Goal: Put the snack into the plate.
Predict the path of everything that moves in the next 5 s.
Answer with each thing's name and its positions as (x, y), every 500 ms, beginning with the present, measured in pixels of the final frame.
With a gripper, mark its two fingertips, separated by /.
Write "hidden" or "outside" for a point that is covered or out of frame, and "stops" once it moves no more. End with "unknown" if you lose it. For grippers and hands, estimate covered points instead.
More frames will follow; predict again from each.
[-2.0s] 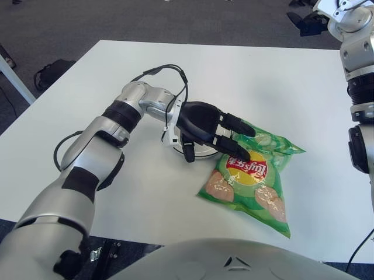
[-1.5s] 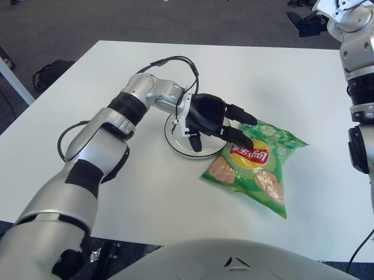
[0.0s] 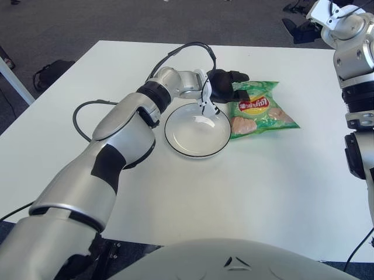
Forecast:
green bag of chips: (258, 109) (254, 104) (250, 100) (248, 98) stops
left: (218, 113)/(249, 100) (219, 111)/(245, 94) (220, 110)/(241, 90) (220, 103)/(240, 79) (218, 94)/(241, 64) (214, 81)/(235, 43) (203, 67)/(219, 24) (177, 60)/(181, 19) (172, 60)/(170, 18) (169, 62)/(163, 20) (168, 63)/(159, 22)
right: (283, 19)/(283, 10) (282, 23)/(280, 16) (281, 26)/(277, 20) (278, 36)/(274, 29) (272, 50)/(270, 42) (269, 64)/(267, 52) (265, 75)/(263, 59) (257, 83)/(251, 60) (252, 87)/(244, 65) (248, 93)/(235, 72) (245, 98)/(231, 77)

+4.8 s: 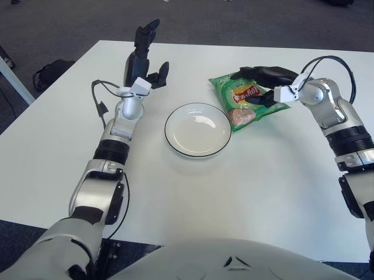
green bag of chips: (247, 99) (246, 95) (246, 94) (246, 95) (246, 95) (245, 95) (249, 96) (252, 98) (258, 101) (266, 108) (270, 110)
left: (168, 62)/(159, 20) (167, 65)/(158, 24) (167, 67)/(161, 32) (166, 69)/(161, 37) (165, 71)/(162, 41) (165, 73)/(162, 44) (159, 72)/(154, 45) (153, 72)/(147, 47) (147, 70)/(140, 46) (142, 67)/(137, 44) (142, 67)/(137, 46)
right: (245, 99)/(231, 78) (245, 95)/(232, 75) (246, 92)/(235, 71) (244, 93)/(233, 72) (242, 94)/(231, 75) (239, 95)/(228, 78) (241, 98)/(232, 81) (243, 101)/(235, 84) (248, 102)/(241, 88) (256, 101)/(251, 90) (260, 98)/(258, 87)

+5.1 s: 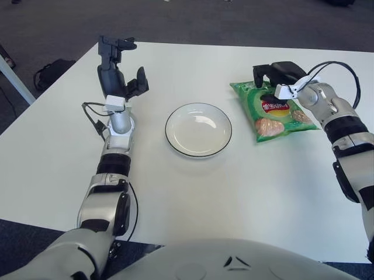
left: (142, 67)/(137, 46) (150, 72)/(144, 50) (150, 69)/(143, 47) (155, 71)/(147, 49) (168, 77)/(163, 56) (195, 87)/(194, 66) (201, 92)/(204, 71) (199, 89)/(204, 65) (194, 87)/(197, 60) (191, 88)/(191, 61) (188, 90)/(185, 63)
right: (261, 97)/(259, 87) (261, 93)/(258, 83) (263, 95)/(259, 85) (266, 97)/(264, 87) (271, 93)/(271, 79) (267, 87)/(271, 70) (273, 80)/(277, 59) (276, 93)/(274, 68) (275, 103)/(274, 78) (272, 106)/(270, 81) (270, 109)/(266, 85)

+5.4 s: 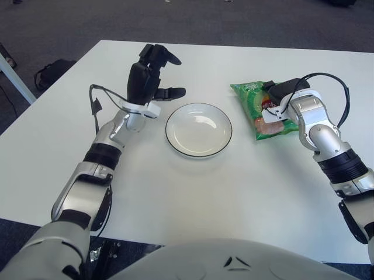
green bag of chips: (272, 110) (269, 111) (267, 112) (264, 113) (263, 110) (264, 107) (269, 103) stops
left: (185, 92)/(181, 64) (181, 90)/(176, 63) (176, 89)/(172, 62) (173, 88)/(169, 61) (175, 90)/(171, 63) (176, 92)/(173, 66) (176, 92)/(173, 69) (176, 93)/(174, 72) (177, 95)/(175, 74) (177, 97)/(175, 77) (174, 97)/(173, 78)
right: (268, 111)/(263, 88) (267, 113)/(258, 91) (265, 115)/(253, 94) (265, 117)/(249, 95) (272, 118)/(247, 93) (277, 113)/(247, 87) (282, 102)/(251, 75) (280, 96)/(256, 66) (277, 92)/(262, 57) (272, 90)/(266, 52) (267, 93)/(264, 61)

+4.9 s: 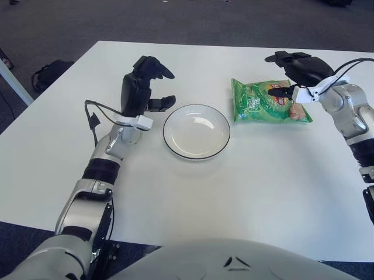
green bag of chips: (270, 102) (270, 102) (268, 102) (266, 101) (265, 100) (266, 98) (265, 95) (261, 92) (247, 86) (226, 83) (208, 88)
left: (175, 97)/(174, 78) (173, 96)/(172, 78) (171, 93)/(170, 76) (162, 90)/(158, 72) (152, 87)/(146, 68) (144, 85)/(135, 66) (141, 85)/(132, 67) (147, 88)/(140, 72) (154, 92)/(149, 78) (159, 96)/(156, 82) (159, 95)/(157, 82)
right: (268, 92)/(265, 60) (264, 94)/(261, 66) (257, 105)/(255, 81) (256, 107)/(253, 86) (256, 106)/(254, 86) (256, 103)/(258, 82) (256, 100)/(259, 78) (256, 98)/(256, 74) (249, 93)/(244, 66) (233, 89)/(224, 63) (220, 92)/(206, 67)

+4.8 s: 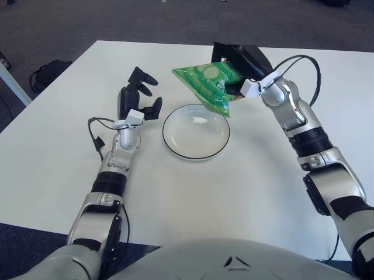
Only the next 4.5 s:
green bag of chips: (215, 85) (198, 93) (189, 104) (194, 114) (197, 120) (199, 122) stops
left: (161, 97)/(158, 83) (157, 92)/(155, 80) (158, 89)/(155, 78) (159, 89)/(156, 79) (159, 89)/(155, 79) (158, 89)/(153, 78) (157, 89)/(153, 79) (155, 90)/(151, 80) (153, 90)/(149, 81) (150, 87)/(146, 80)
right: (226, 89)/(213, 64) (212, 96)/(195, 72) (205, 106)/(184, 85) (207, 115)/(185, 97) (207, 121)/(185, 103) (207, 124)/(184, 103) (213, 127)/(177, 94) (230, 112)/(191, 72) (245, 97)/(211, 49) (262, 89)/(238, 40)

